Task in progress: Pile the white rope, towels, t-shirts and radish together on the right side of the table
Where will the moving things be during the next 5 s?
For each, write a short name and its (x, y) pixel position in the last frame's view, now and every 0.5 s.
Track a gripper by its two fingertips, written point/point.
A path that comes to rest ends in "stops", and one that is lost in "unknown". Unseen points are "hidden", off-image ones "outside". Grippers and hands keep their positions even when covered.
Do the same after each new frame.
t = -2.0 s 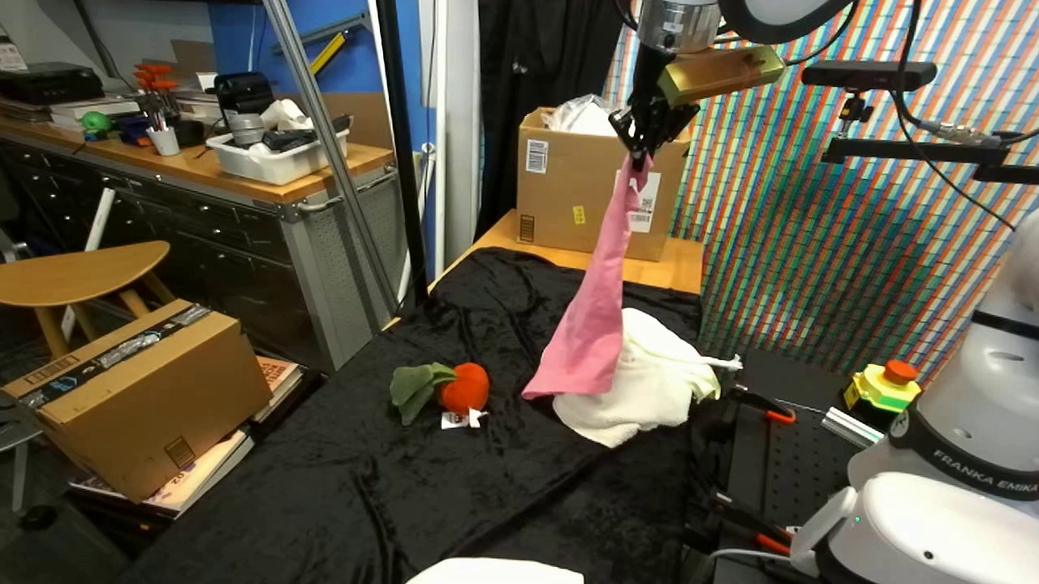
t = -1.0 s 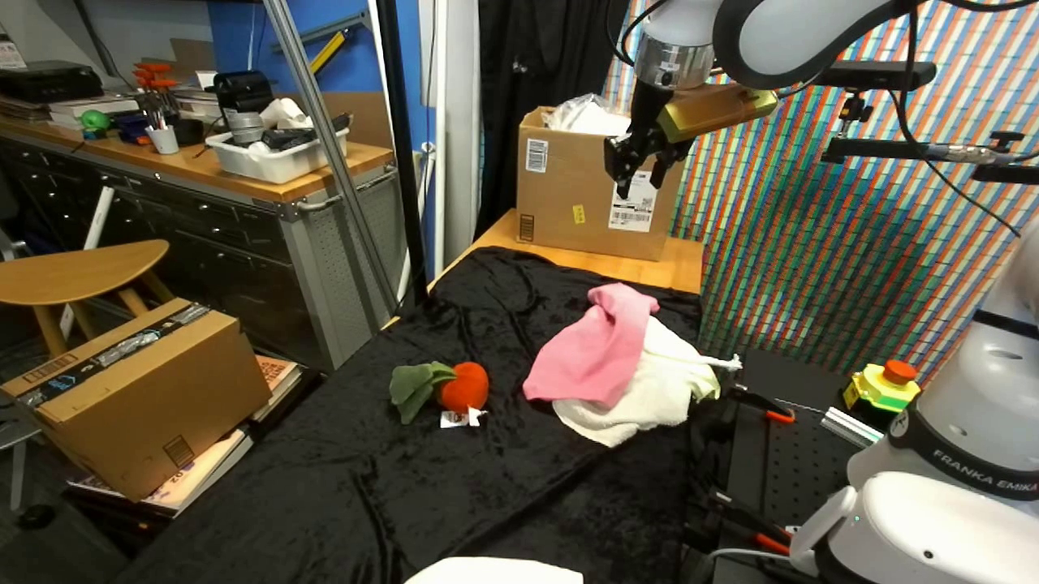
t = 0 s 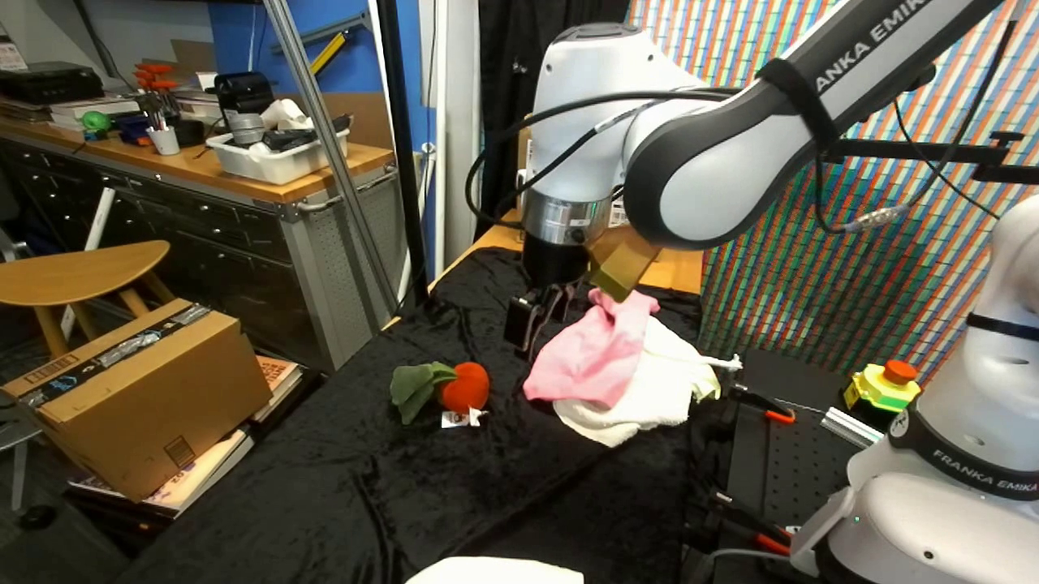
red plush radish with green leaves: (443, 389) (443, 389) (443, 389) (443, 390) (443, 392) (443, 396) (443, 399) (460, 377) (479, 352) (538, 329) (577, 326)
gripper: (555, 315)/(524, 352) (502, 356)/(479, 398) (472, 352)/(451, 388) (469, 357)/(448, 390) (471, 372)/(450, 404) (473, 381)/(454, 411) (468, 395)/(461, 406) (463, 376)/(460, 381) (499, 346)/(496, 351) (560, 324)/(557, 329) (601, 316)/(597, 320)

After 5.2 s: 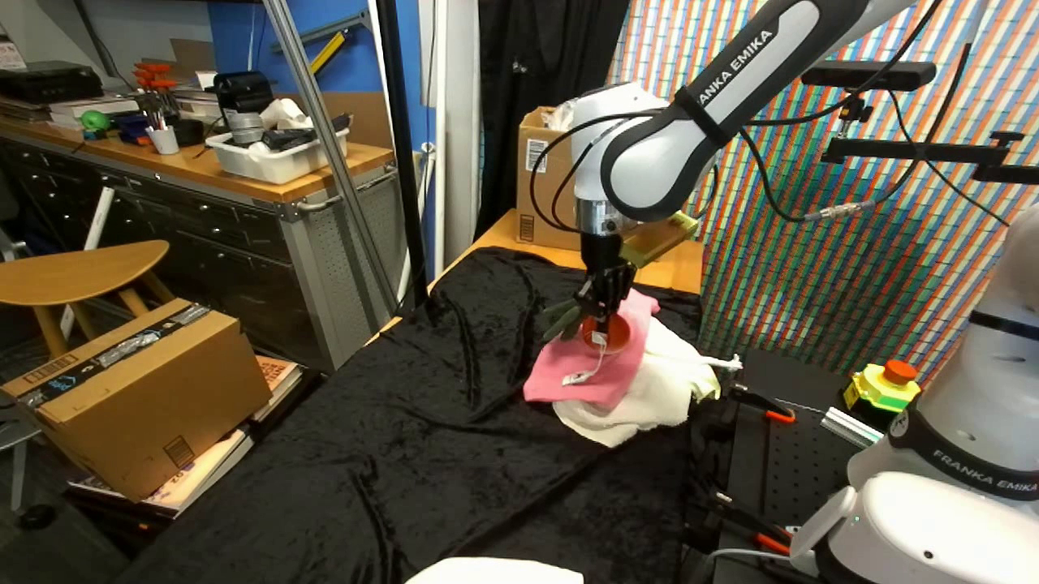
red plush radish with green leaves: (589, 329) (594, 349) (593, 350) (590, 349) (589, 349) (589, 349) hidden hidden hidden hidden hidden
gripper: (609, 326)/(604, 329) (616, 355)/(611, 359) (612, 358)/(606, 363) (614, 342)/(595, 358) (619, 300)/(589, 329) (603, 321)/(581, 365) (596, 395)/(584, 459) (587, 468)/(581, 544) (541, 534)/outside outside outside

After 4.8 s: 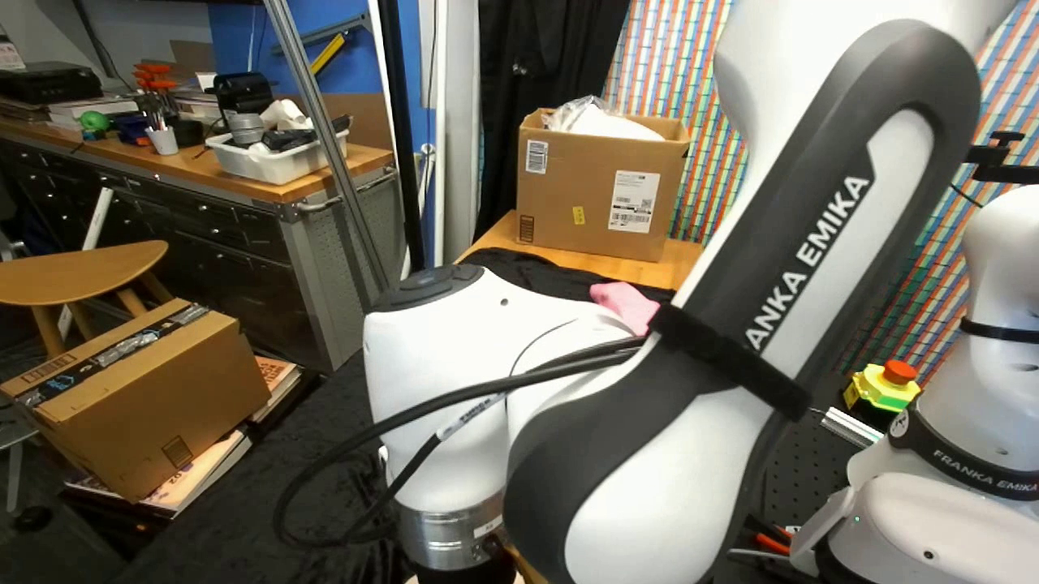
pale peach t-shirt: (494, 574) hidden hidden hidden hidden (473, 534) (489, 440) (526, 354) (563, 299) (601, 245) (615, 249)
gripper: outside outside outside outside outside (468, 518)/(464, 527) (519, 351)/(516, 355) (575, 232)/(573, 233) (620, 164)/(618, 164) (650, 141)/(649, 140) (662, 149)/(657, 148)

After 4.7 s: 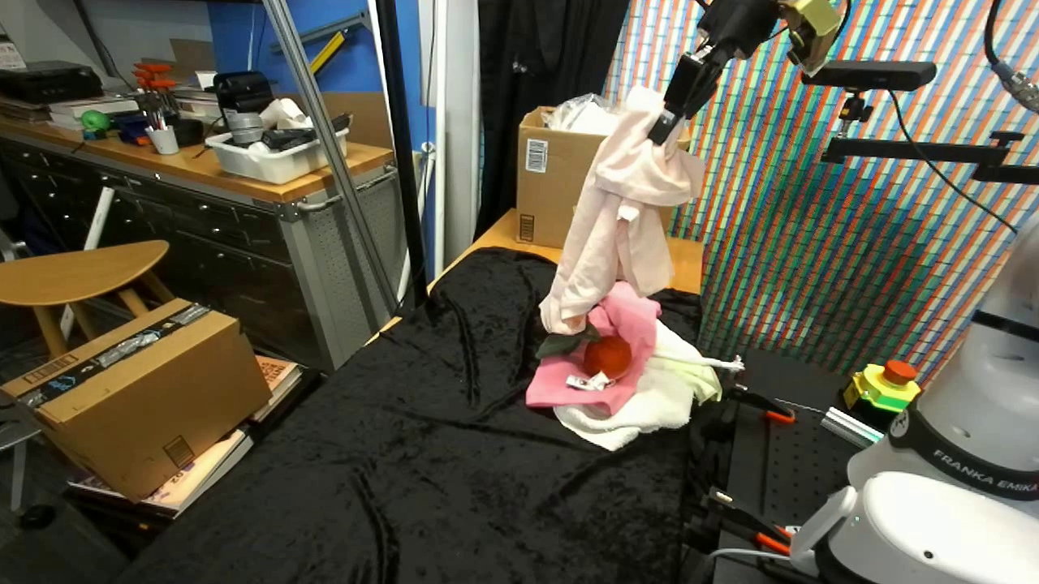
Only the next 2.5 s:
pale peach t-shirt: (619, 219) (612, 276) (606, 333) stops
gripper: (657, 143)/(655, 143) (668, 153)/(658, 151) (708, 182)/(701, 186) (761, 204)/(777, 219) (759, 214)/(780, 242) (739, 200)/(753, 227)

